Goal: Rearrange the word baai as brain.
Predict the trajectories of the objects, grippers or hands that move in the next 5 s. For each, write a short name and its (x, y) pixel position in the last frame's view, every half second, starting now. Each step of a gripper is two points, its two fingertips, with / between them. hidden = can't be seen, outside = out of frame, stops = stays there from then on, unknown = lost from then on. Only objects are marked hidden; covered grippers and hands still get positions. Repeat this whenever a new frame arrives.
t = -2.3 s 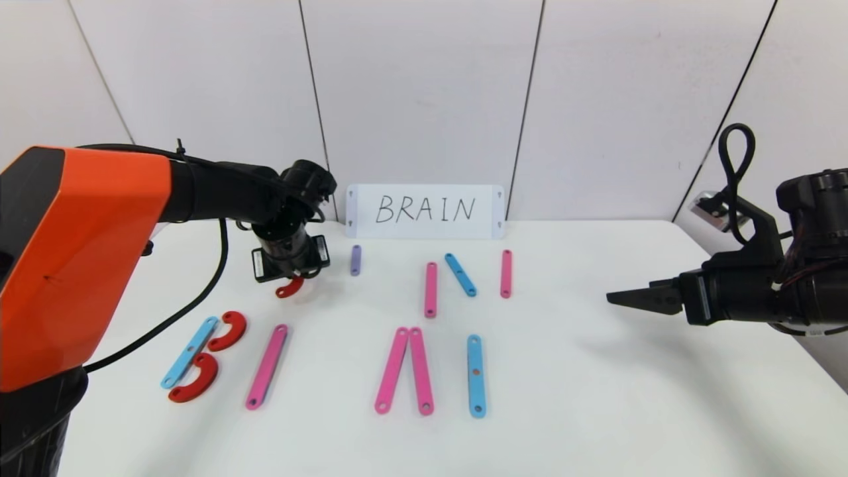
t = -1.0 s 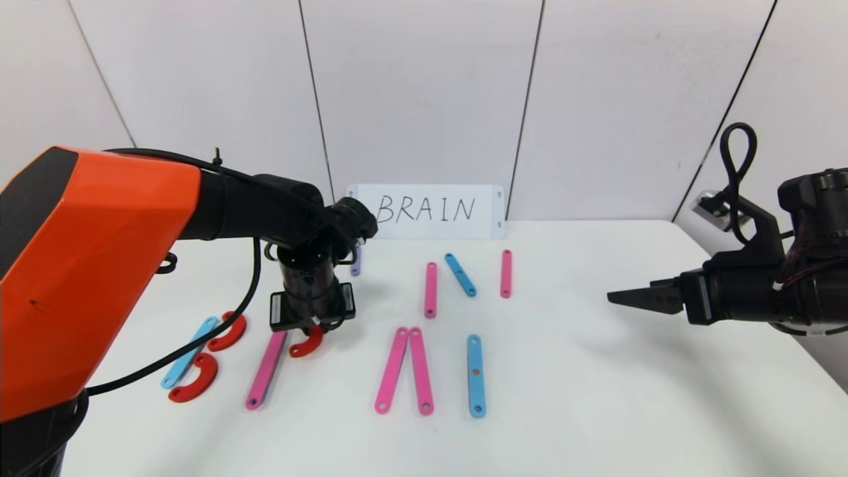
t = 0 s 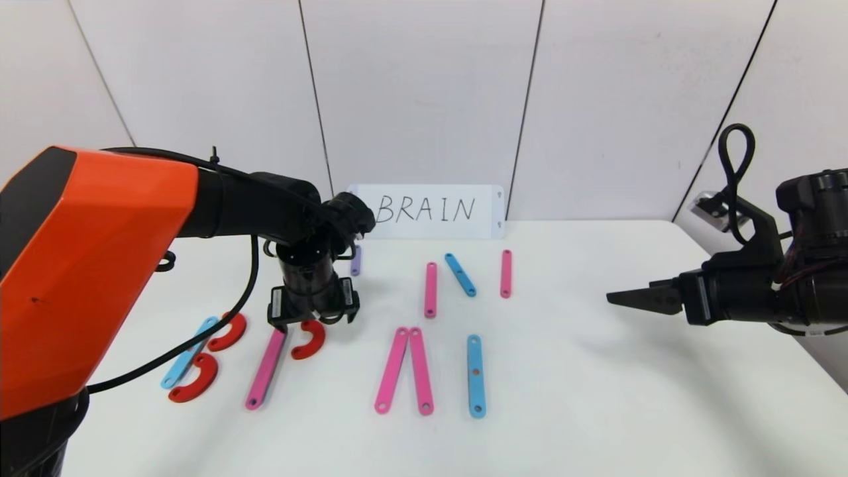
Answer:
robot's left gripper: (288, 325)/(345, 317) (275, 319)/(338, 311) (262, 327)/(324, 315) (257, 329)/(318, 317) (265, 338)/(325, 324) (269, 340)/(328, 326) (270, 312)/(329, 299) (296, 266)/(349, 260) (321, 256)/(368, 257) (326, 255)/(371, 255) (336, 259)/(360, 259)

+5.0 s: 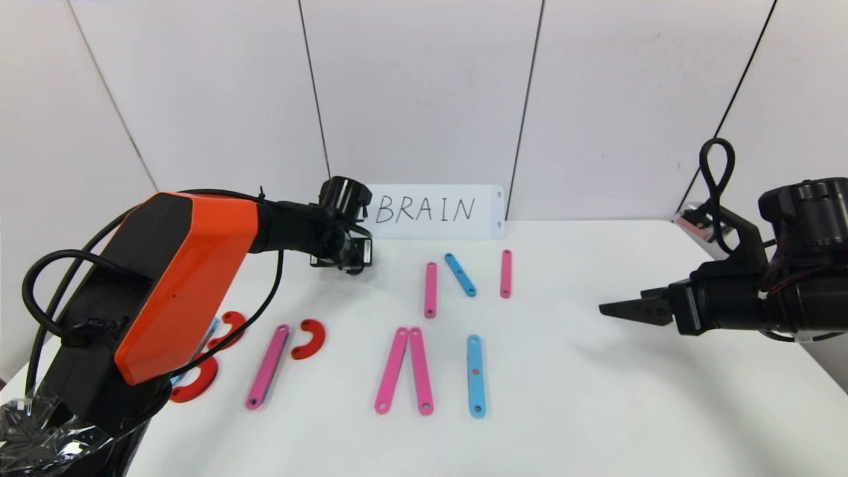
short purple strip: hidden (343, 261) (331, 261) (318, 266) (306, 299) hidden hidden hidden hidden hidden hidden
robot's left gripper: (336, 259)/(360, 259) (343, 260)/(349, 260) (329, 252)/(336, 252) (314, 261)/(322, 259) (299, 293)/(308, 290) (294, 333)/(303, 329) (288, 355)/(297, 351) (287, 367)/(297, 362) (291, 377)/(301, 372) stops

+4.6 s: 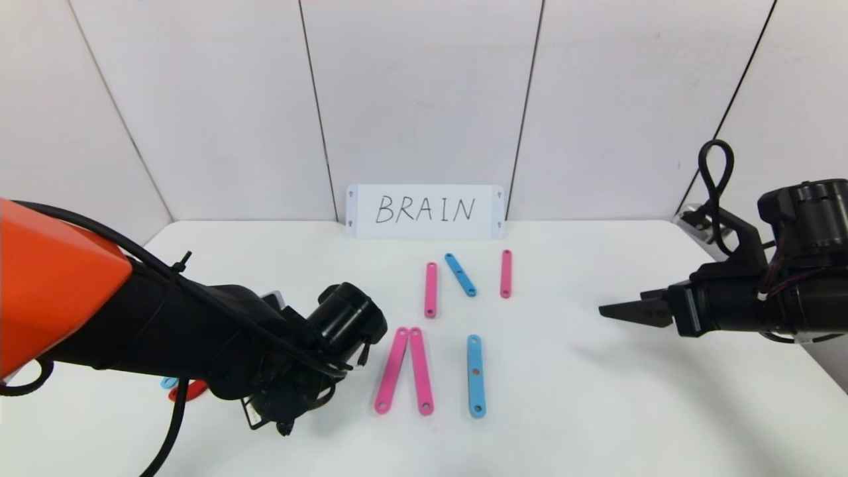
robot's left gripper: (291, 378)/(300, 374) (291, 378)/(301, 372) (271, 387)/(319, 363) (266, 385)/(333, 352) (268, 372)/(338, 344) (268, 346)/(339, 334) (268, 271)/(327, 278) (243, 236)/(301, 244) (215, 218)/(267, 220) stops
robot's right gripper: (609, 308)/(648, 296) (609, 309)/(648, 297) (609, 308)/(648, 297) (610, 308)/(649, 297) (610, 306)/(649, 295) (608, 293)/(647, 281) (614, 279)/(658, 268) (570, 261)/(618, 251) (493, 260)/(544, 247) (440, 273)/(491, 262) (420, 278)/(470, 268)

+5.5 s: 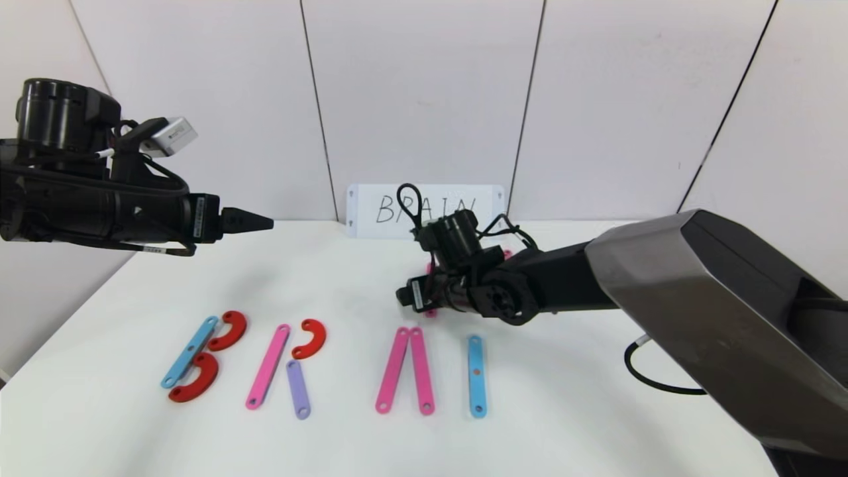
pink strip: (431, 290) (429, 289) (427, 288) (440, 280) (494, 307) (524, 341) (532, 360) stops
robot's right gripper: (406, 290)/(455, 279) (414, 290)/(445, 283) (427, 287)/(434, 286) (437, 276)/(445, 275) (492, 295)/(501, 295) (521, 336)/(531, 336) (531, 357)/(541, 357) (532, 358)/(551, 358) (512, 352)/(572, 355) (504, 304)/(566, 303) (479, 272)/(532, 264)

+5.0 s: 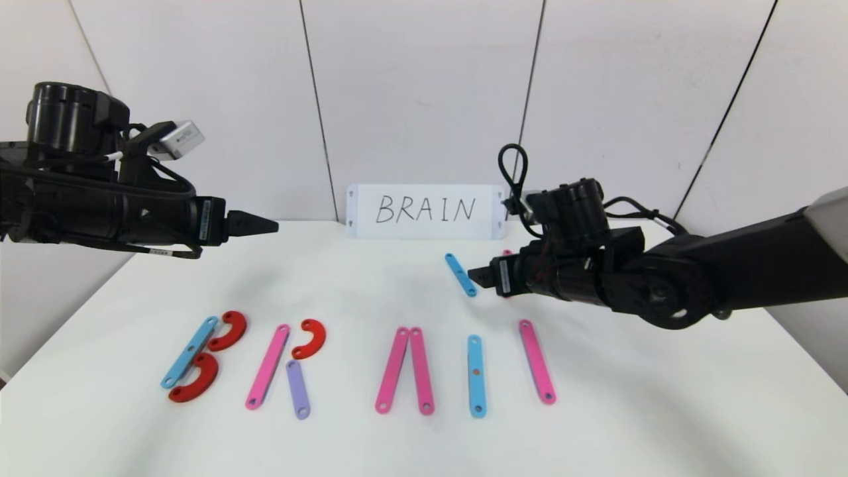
blue strip: (460, 274) (460, 274) (460, 274) (462, 275) (464, 275) (469, 275) (481, 273) (517, 297) (554, 320) (582, 340) (576, 343)
robot's right gripper: (479, 272)/(532, 264) (463, 271)/(509, 259) (455, 279)/(498, 265) (453, 284)/(491, 269) (467, 281)/(477, 277) (470, 282)/(476, 279) (483, 274)/(490, 272) (528, 288)/(535, 285) (590, 343)/(597, 340) (586, 341)/(593, 339) (576, 347)/(582, 344)

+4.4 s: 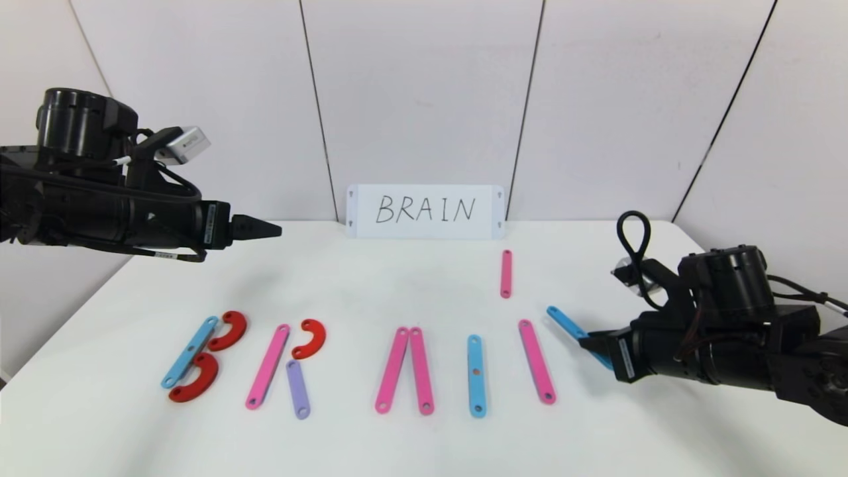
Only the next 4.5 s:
blue strip: (583, 339) (577, 342) (571, 345) stops
pink strip: (506, 273) (506, 273) (506, 273) (506, 273) (506, 273) (506, 273) (507, 273) (507, 274) (519, 268) (559, 284)
robot's right gripper: (589, 340)/(596, 337) (578, 347)/(584, 344) (571, 348)/(580, 344) (557, 342)/(595, 329) (527, 294)/(575, 282) (495, 270)/(540, 264) (492, 278)/(528, 273) (506, 278)/(514, 277) (519, 268)/(525, 268) (557, 279)/(564, 279)

